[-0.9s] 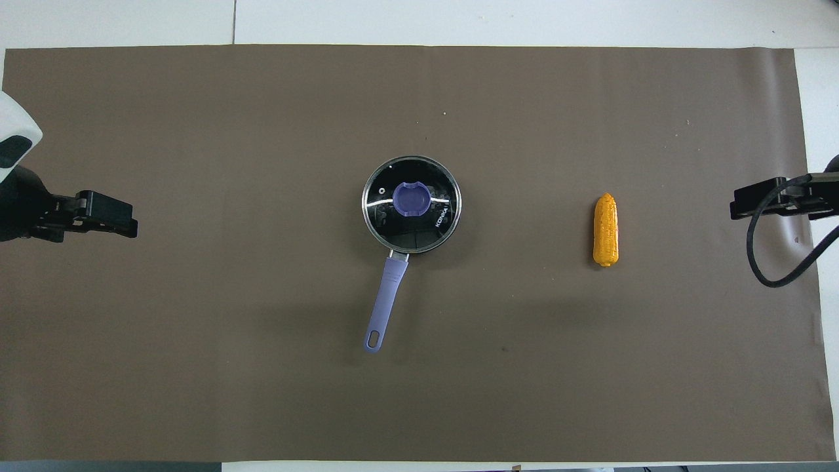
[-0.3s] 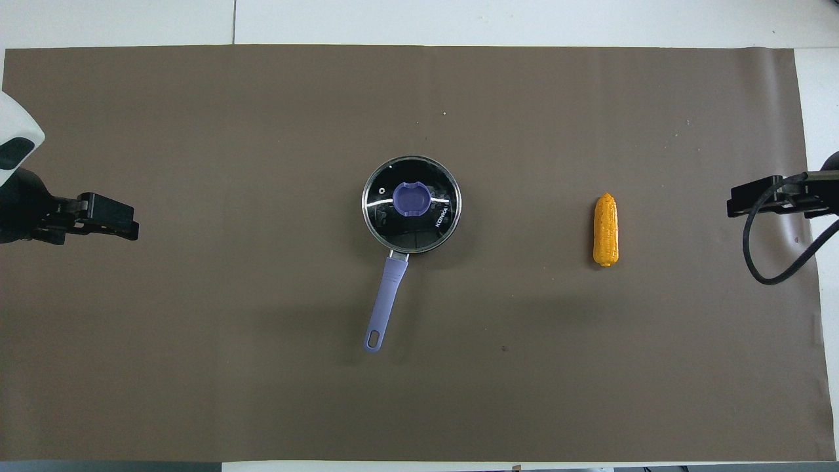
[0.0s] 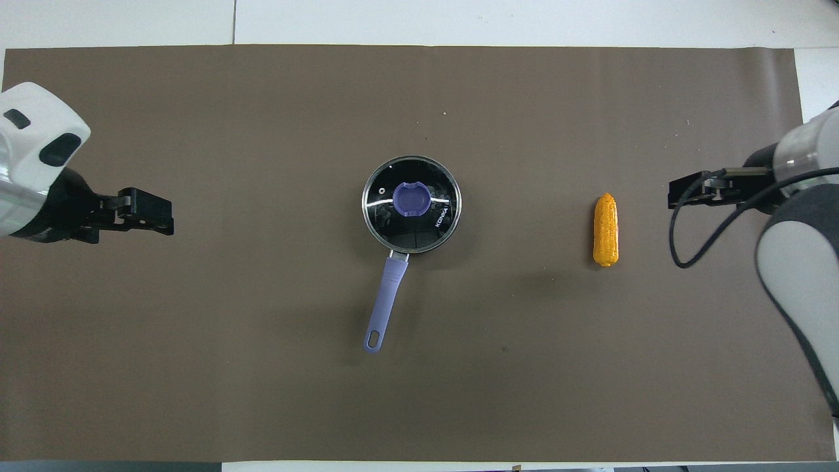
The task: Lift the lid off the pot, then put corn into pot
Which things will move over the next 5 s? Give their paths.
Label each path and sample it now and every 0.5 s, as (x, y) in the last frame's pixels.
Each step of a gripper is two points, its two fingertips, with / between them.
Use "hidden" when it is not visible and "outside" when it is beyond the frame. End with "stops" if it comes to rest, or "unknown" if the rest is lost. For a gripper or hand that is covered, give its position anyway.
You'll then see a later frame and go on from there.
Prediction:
glass lid with purple knob: (412, 205) (412, 205) (412, 205) (412, 205) (412, 205) (412, 205) (411, 205) (408, 202) (366, 193) (237, 172) (147, 193)
yellow corn cob: (606, 229) (606, 229) (606, 229) (606, 229) (606, 229) (610, 212) (607, 199) (598, 195) (575, 191) (503, 177) (399, 201)
robot's left gripper: (182, 223)/(111, 231) (352, 199)/(289, 205) (443, 190)/(389, 192) (441, 195)/(389, 193) (441, 196)/(389, 194) (440, 197)/(391, 194) (431, 195)/(394, 193) (429, 194)/(393, 193) (406, 180)/(367, 181) (253, 158)/(210, 159) (152, 186)/(116, 185)
robot's right gripper: (723, 204)/(660, 201) (651, 206)/(598, 203) (631, 217)/(582, 215) (626, 232)/(579, 229) (616, 241)/(587, 239) (619, 230)/(599, 229) (614, 216)/(593, 215) (609, 210)/(587, 209) (605, 211)/(584, 210) (521, 196)/(499, 194) (413, 225)/(392, 222)

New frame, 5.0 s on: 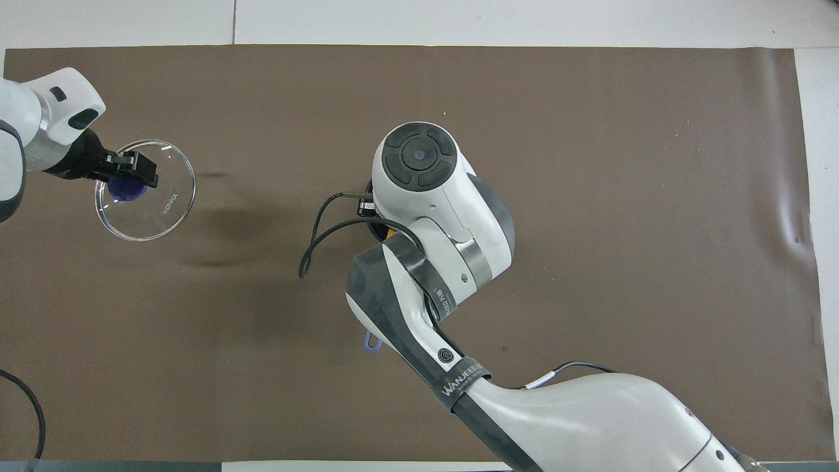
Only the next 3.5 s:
glass lid with purple knob: (145, 190) (166, 224) (177, 239) stops
robot's left gripper: (152, 181)/(115, 179) (176, 224)/(143, 222) (183, 230)/(151, 229) (184, 225)/(142, 223) (140, 186)/(82, 187) (109, 210)/(39, 210) (120, 218)/(51, 224) (121, 211)/(52, 217)
robot's right gripper: (413, 224)/(392, 221) (415, 223)/(395, 220) (442, 215)/(399, 208) (609, 178)/(549, 176) (766, 214)/(690, 216) (786, 223)/(713, 224) (803, 223)/(730, 223) (808, 224)/(735, 223)

